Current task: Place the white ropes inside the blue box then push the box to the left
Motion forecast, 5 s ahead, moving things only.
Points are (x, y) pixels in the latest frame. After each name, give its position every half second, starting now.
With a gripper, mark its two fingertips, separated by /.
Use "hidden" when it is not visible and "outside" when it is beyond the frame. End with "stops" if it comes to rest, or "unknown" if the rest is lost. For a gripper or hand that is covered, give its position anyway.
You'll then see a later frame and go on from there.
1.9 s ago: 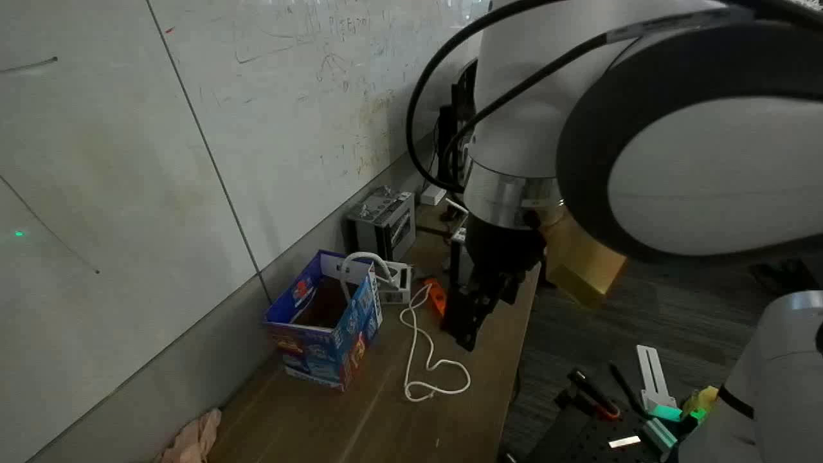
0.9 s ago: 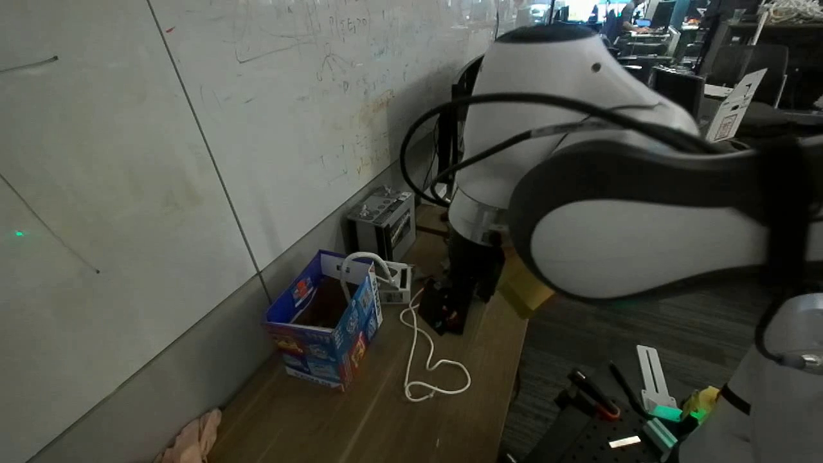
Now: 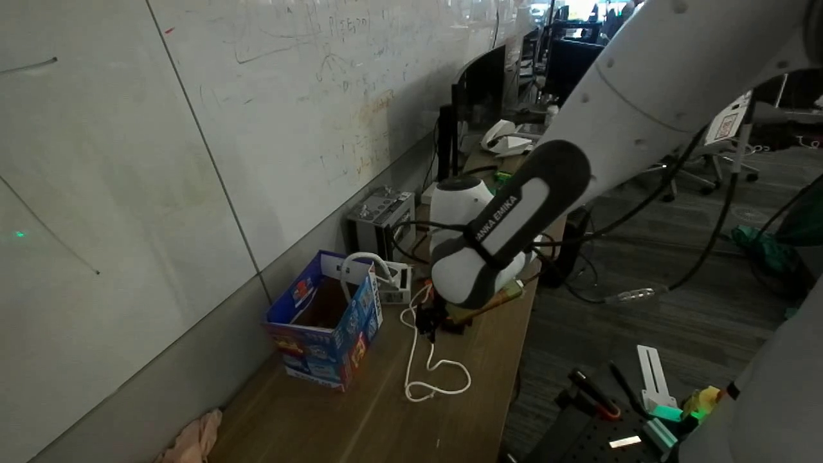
gripper: (467, 321)/(434, 337) (446, 340)/(413, 352) (440, 346)/(408, 355) (444, 346)/(413, 353) (438, 349)/(406, 353) (439, 350)/(408, 353) (439, 350)/(408, 353) (438, 350)/(407, 352) (436, 348)/(405, 350) (432, 348)/(410, 349) (425, 346)/(422, 346)

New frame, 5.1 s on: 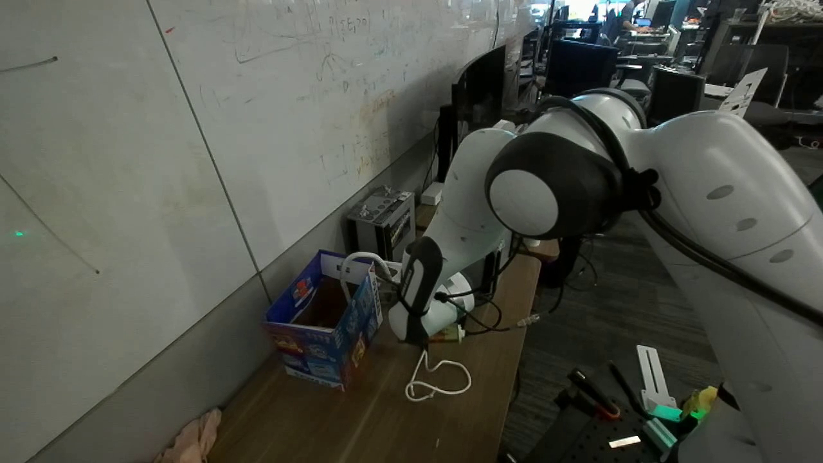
thin white rope: (430, 352) (421, 349) (393, 328) (358, 292) (312, 227) (293, 196) (319, 171) (316, 158) (303, 164) (308, 179) (316, 210)
gripper: (426, 347)/(424, 347) (411, 332)/(409, 332) (386, 301)/(384, 301) (355, 236)/(353, 234) (302, 135)/(299, 131) (275, 67)/(271, 62) (314, 70)/(311, 65) (308, 59)/(305, 55) (273, 36)/(270, 31) (289, 55)/(286, 50) (297, 111)/(294, 108)

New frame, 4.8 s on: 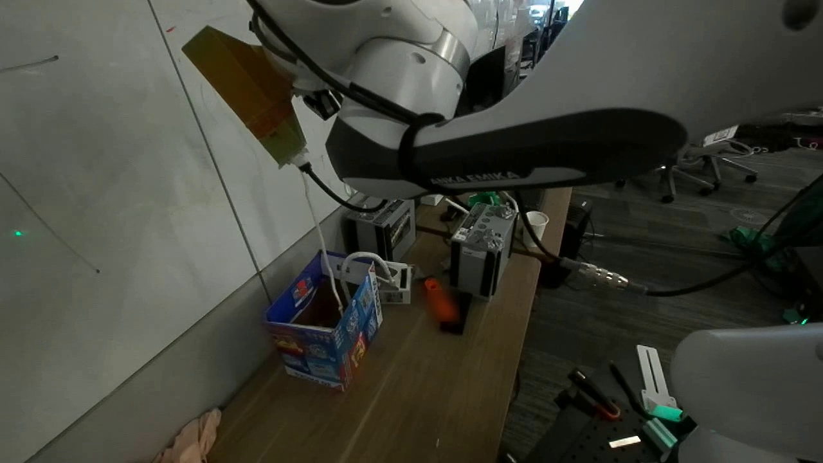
thin white rope: (315, 195) (316, 233) (314, 258) (312, 266) (310, 267) (315, 271) (319, 283) (325, 310) (328, 323) stops
gripper: (298, 88)/(295, 85) (288, 153)/(285, 150) (292, 214)/(289, 212) (313, 242)/(310, 241) (285, 228)/(282, 226) (304, 233)/(301, 232) (317, 247)/(315, 246) (340, 259)/(321, 256) (368, 246)/(336, 235) (369, 252)/(346, 234) (385, 259)/(368, 240)

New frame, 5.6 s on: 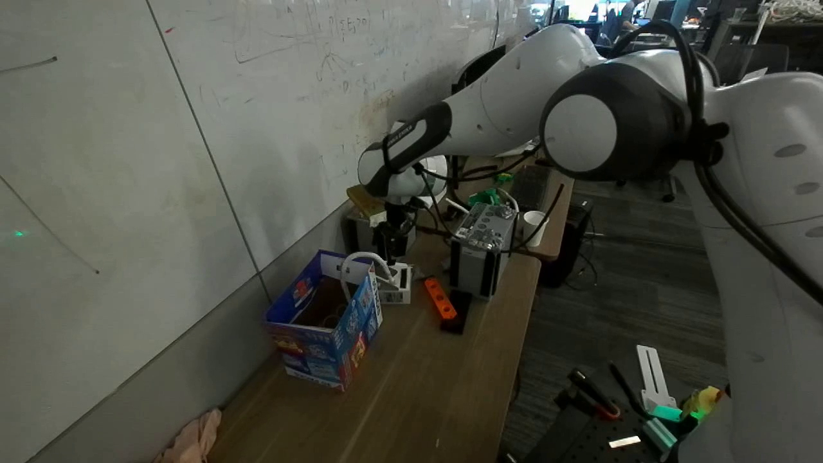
thin white rope: (328, 324) (328, 324) (328, 324) (328, 324) (322, 328) (317, 332) stops
thick white rope: (361, 273) (361, 273) (361, 273) (361, 273) (342, 274) (320, 276) (302, 284) (290, 307) (284, 325) hidden hidden
blue cardboard box: (325, 320) (325, 320) (325, 320) (325, 320) (319, 324) (313, 329) (309, 332) stops
gripper: (392, 263)/(377, 245) (392, 270)/(378, 252) (389, 274)/(374, 256) (384, 274)/(377, 266) (373, 274)/(371, 272) (347, 260)/(344, 257) (319, 269)/(315, 267) (314, 296)/(310, 294) (317, 313)/(311, 312) (336, 313)/(310, 311) (339, 294)/(300, 292)

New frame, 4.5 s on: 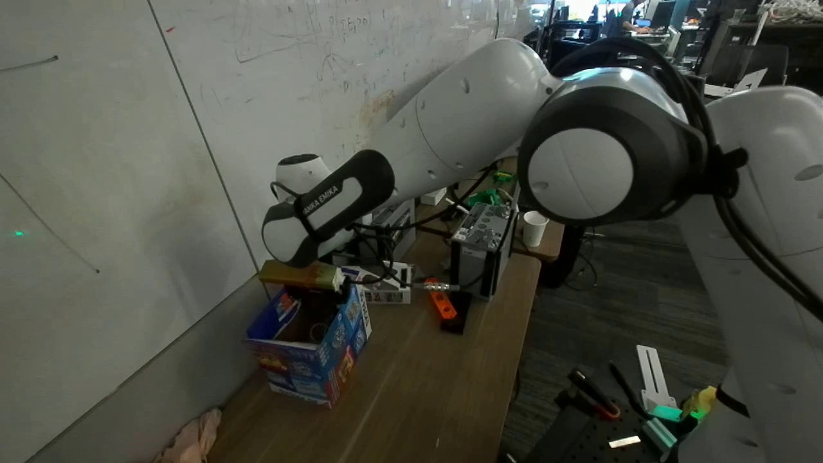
thin white rope: (316, 337) (316, 337) (317, 337) (317, 337) (317, 338) (316, 346) (311, 369) (306, 418) hidden hidden hidden
blue cardboard box: (312, 336) (312, 336) (312, 336) (312, 336) (312, 337) (309, 346) (301, 374) (294, 428) (270, 460) hidden hidden
gripper: (337, 312)/(310, 310) (339, 294)/(300, 292) (360, 302)/(322, 302) (377, 315)/(341, 316) (367, 328)/(347, 328) (353, 335)/(352, 335) (346, 352)/(345, 352) (351, 402)/(350, 402) outside outside outside

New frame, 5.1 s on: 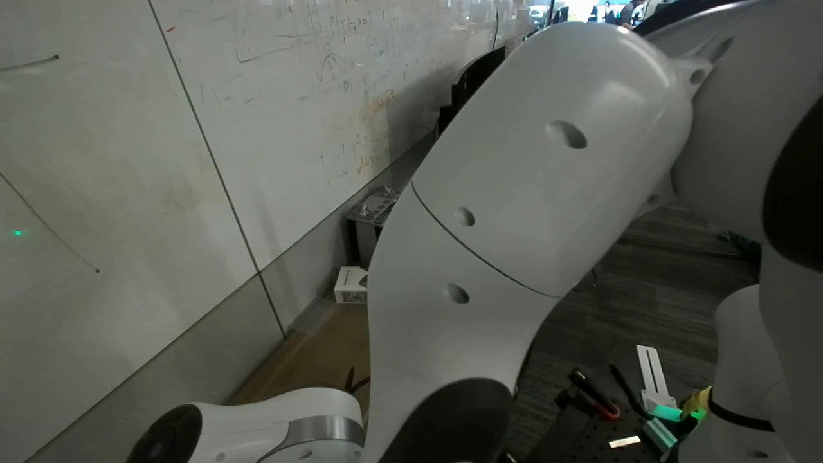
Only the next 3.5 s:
gripper: outside outside outside (298, 392)/(231, 437) (384, 311)/(329, 325) (482, 299)/(425, 315) (574, 260)/(522, 293) (629, 231)/(575, 254)

